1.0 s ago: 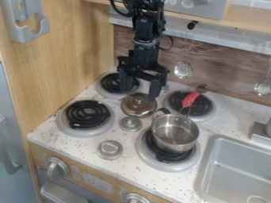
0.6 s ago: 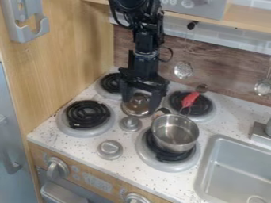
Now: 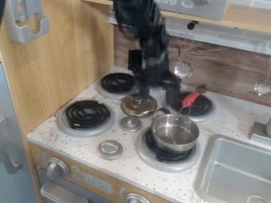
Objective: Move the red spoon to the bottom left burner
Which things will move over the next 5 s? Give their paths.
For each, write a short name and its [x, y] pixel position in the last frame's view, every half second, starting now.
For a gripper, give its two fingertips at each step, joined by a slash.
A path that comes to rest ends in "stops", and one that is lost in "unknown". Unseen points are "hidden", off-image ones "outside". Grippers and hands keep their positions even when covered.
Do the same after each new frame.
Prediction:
black robot gripper: [143, 98]/[172, 107] [158, 95]/[187, 101] [173, 94]/[200, 101] [188, 93]/[213, 101] [194, 94]/[218, 101] [194, 94]/[218, 102] [192, 94]/[217, 102] [193, 91]/[218, 99] [194, 89]/[219, 97] [185, 84]/[209, 91] [182, 78]/[205, 83]

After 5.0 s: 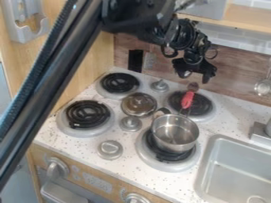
red spoon: [189, 96] [189, 96] [189, 96] [186, 94] [184, 87] [157, 85] [115, 86] [100, 93] [86, 99] [78, 105] [77, 103]
small metal skimmer: [185, 64] hidden hidden hidden hidden [182, 62] [192, 62] [180, 63] [178, 63] [184, 62] [190, 63]
black robot gripper: [182, 78]/[205, 83] [176, 98]/[200, 104] [174, 104]/[198, 111] [177, 99]/[194, 103] [176, 89]/[190, 92] [149, 86]/[162, 89] [107, 89]/[120, 92] [94, 96]/[106, 100] [80, 101]/[95, 105] [71, 104]/[93, 109] [71, 105]/[96, 110]

